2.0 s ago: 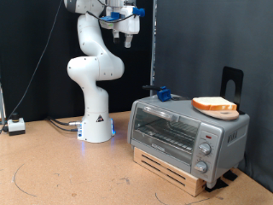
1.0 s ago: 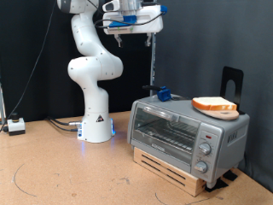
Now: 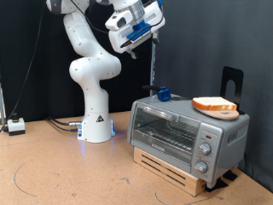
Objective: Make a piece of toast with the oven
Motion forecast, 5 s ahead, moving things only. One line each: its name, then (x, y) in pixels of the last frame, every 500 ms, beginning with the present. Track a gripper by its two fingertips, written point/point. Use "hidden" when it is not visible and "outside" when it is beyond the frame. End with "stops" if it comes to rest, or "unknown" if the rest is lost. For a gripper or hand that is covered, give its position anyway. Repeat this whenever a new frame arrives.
glass oven door with grey handle: (164, 134) (164, 134) (164, 134) (164, 134) (164, 134) (163, 134) (161, 136) (158, 137) (156, 140) (153, 143) (150, 147)
gripper: (137, 57)/(155, 44) (139, 65)/(156, 51) (136, 83)/(153, 70) (137, 89)/(153, 75) (133, 105)/(149, 92) (133, 118)/(149, 105) (130, 123)/(147, 110) (122, 129)/(141, 117) (117, 137)/(138, 126) (114, 142)/(135, 131) (110, 151)/(132, 140)

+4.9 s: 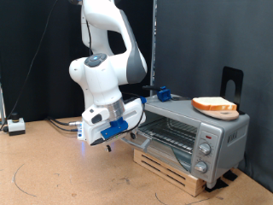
glass oven door with grey handle: (151, 146) (148, 151) (145, 158) (144, 163) (143, 168) stops
gripper: (111, 149)/(132, 139) (107, 159)/(130, 149) (100, 172)/(124, 164) (99, 184)/(123, 176) (94, 188)/(119, 180) (76, 182)/(101, 173) (89, 171)/(111, 157) (105, 146)/(122, 127) (109, 126)/(124, 106) (127, 112)/(133, 89) (132, 94)/(127, 75)

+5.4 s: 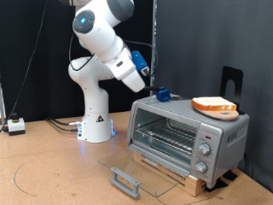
gripper: (141, 85)/(132, 71) (150, 69)/(136, 62) (150, 68)/(136, 63) (144, 62)/(132, 58) (142, 59)/(131, 55) (149, 73)/(139, 67) (152, 77)/(141, 72) (155, 84)/(144, 78) (161, 91)/(150, 85) (165, 98)/(154, 91) (169, 98)/(157, 91)

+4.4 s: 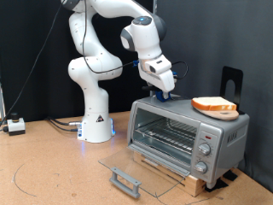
black-handled fork with blue grip block: (165, 94) (165, 94) (165, 94) (165, 94) (165, 94) (164, 94) (164, 94) (164, 94) (164, 93) (163, 93) (162, 85)
gripper: (165, 97)/(154, 90) (168, 98)/(157, 92) (168, 97)/(159, 91) (167, 96)/(160, 92) (167, 96)/(160, 92) (169, 97)/(159, 92) (171, 97)/(160, 93) (170, 99)/(158, 93) (166, 97)/(161, 95) (165, 96)/(159, 93) (162, 85)/(156, 83)

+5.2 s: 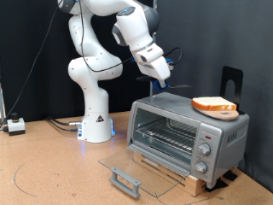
black-handled fork with blue grip block: (163, 84) (147, 89) (132, 96) (138, 93) (147, 96) (153, 99) (158, 102) (165, 99) (170, 96) (176, 97) (183, 99)
gripper: (162, 86)/(158, 85) (144, 92)/(143, 91) (126, 101)/(125, 98) (136, 96)/(134, 93) (146, 100)/(144, 96) (148, 101)/(145, 98) (156, 105)/(152, 102) (164, 103)/(160, 100) (170, 98)/(166, 95) (176, 102)/(172, 99) (185, 106)/(181, 103)

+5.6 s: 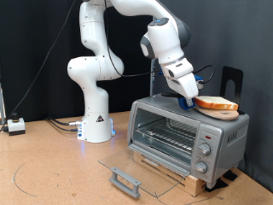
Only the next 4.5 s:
black-handled fork with blue grip block: (190, 102) (187, 98) (182, 96) (169, 99) (152, 101) (134, 104) (114, 107) (93, 111) (91, 115) (90, 129)
slice of bread: (216, 103) (213, 98) (209, 94) (197, 95) (181, 99) (163, 100) (144, 102) (125, 109) (121, 109) (119, 125)
gripper: (189, 104)/(185, 102) (188, 101)/(184, 98) (182, 98)/(179, 95) (170, 100)/(167, 97) (143, 105)/(141, 101) (134, 106)/(132, 101) (109, 110)/(108, 105) (87, 116)/(87, 111) (90, 117)/(87, 112) (89, 132)/(86, 126)

